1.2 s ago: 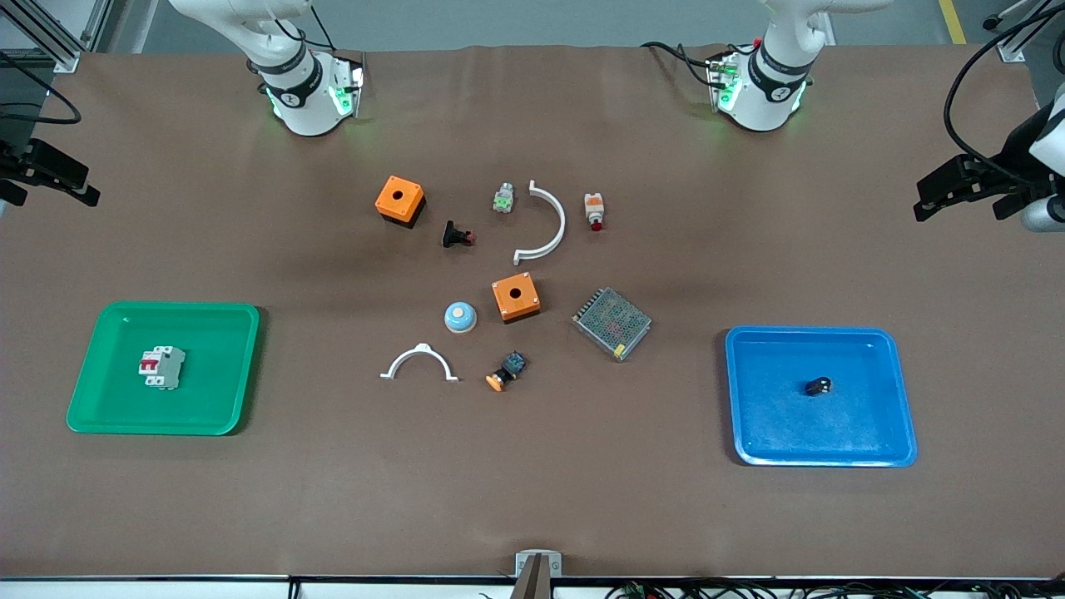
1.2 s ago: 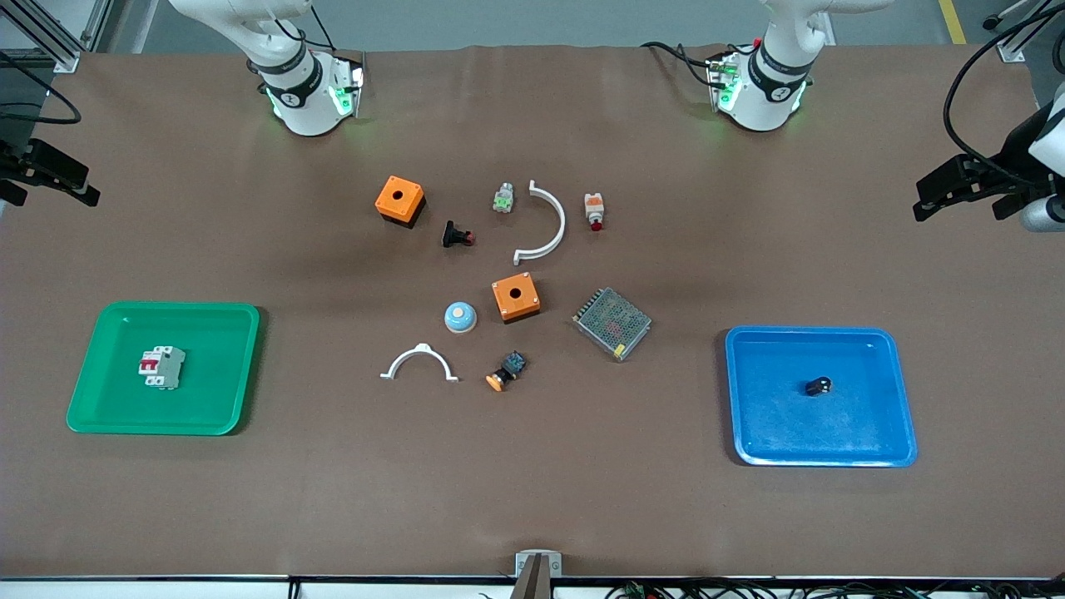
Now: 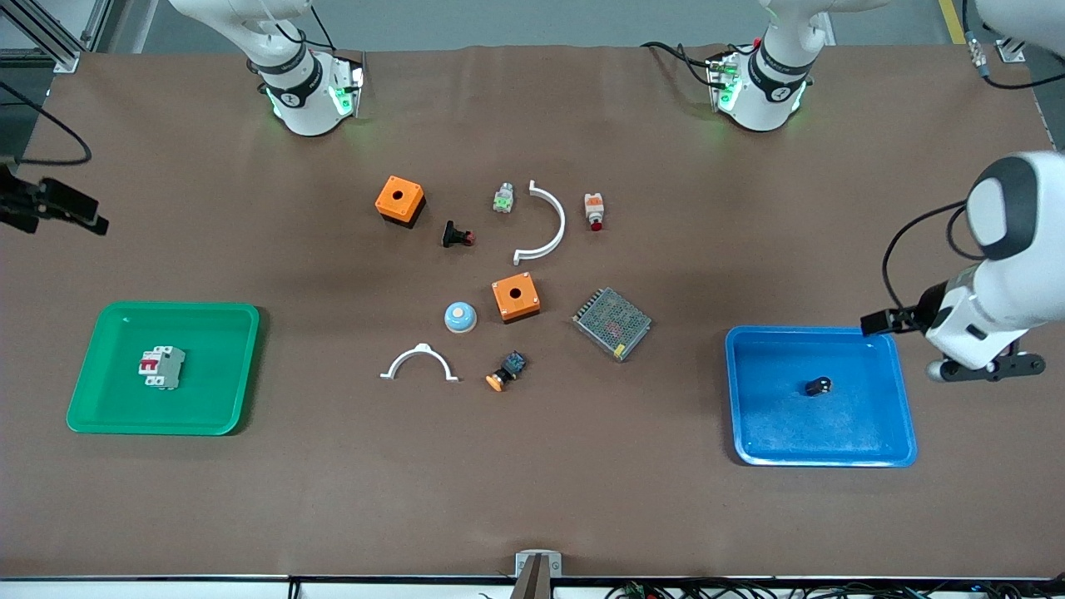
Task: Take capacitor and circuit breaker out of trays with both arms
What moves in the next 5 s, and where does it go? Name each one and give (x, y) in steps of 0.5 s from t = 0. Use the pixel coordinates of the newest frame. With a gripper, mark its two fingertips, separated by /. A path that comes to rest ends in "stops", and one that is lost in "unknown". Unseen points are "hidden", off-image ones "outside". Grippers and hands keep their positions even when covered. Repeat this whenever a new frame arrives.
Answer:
white and red circuit breaker: (161, 368) (161, 368) (161, 368) (161, 368) (161, 368) (159, 365) (154, 361) (213, 340) (322, 307) (392, 281) (401, 276)
small black capacitor: (817, 386) (817, 386) (817, 386) (817, 386) (815, 376) (762, 343) (667, 300) (594, 275) (555, 270) (549, 271) (548, 278)
robot's left gripper: (866, 333)/(921, 327) (829, 367)/(869, 362) (809, 382)/(842, 377) (809, 388)/(834, 384) (819, 384)/(835, 381) (776, 344)/(793, 340) (673, 304)/(690, 298) (610, 277)/(625, 269) (562, 269)/(575, 261) (560, 272)/(573, 264) (548, 291)/(578, 267)
robot's right gripper: (39, 229)/(104, 230) (48, 312)/(104, 318) (72, 356)/(122, 358) (108, 368)/(153, 370) (130, 369)/(174, 368) (141, 368)/(172, 367) (150, 366)/(168, 366) (176, 342)/(196, 339) (321, 303)/(340, 302) (386, 279)/(403, 280) (394, 274)/(411, 276)

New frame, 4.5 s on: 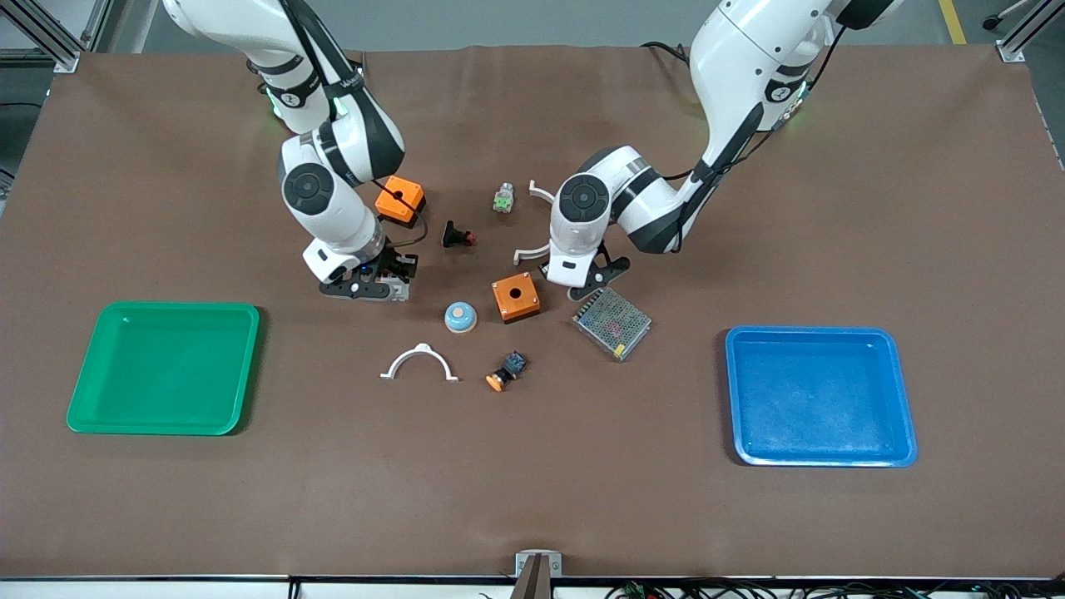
robot's left gripper: (561, 272)/(573, 264) (547, 293)/(579, 268) (610, 338)/(650, 313) (716, 349)/(771, 330) (787, 347)/(850, 335) (912, 264)/(988, 258) (941, 202)/(1019, 196) (920, 199)/(996, 196) (920, 195)/(996, 192) (913, 191)/(989, 188) (889, 189)/(961, 189)
robot's right gripper: (388, 278)/(405, 279) (394, 274)/(410, 275) (395, 268)/(418, 271) (371, 276)/(415, 278) (303, 272)/(355, 265) (141, 275)/(202, 270) (71, 263)/(135, 265) (50, 267)/(118, 269) (47, 247)/(114, 247) (21, 215)/(91, 215) (33, 199)/(100, 199)

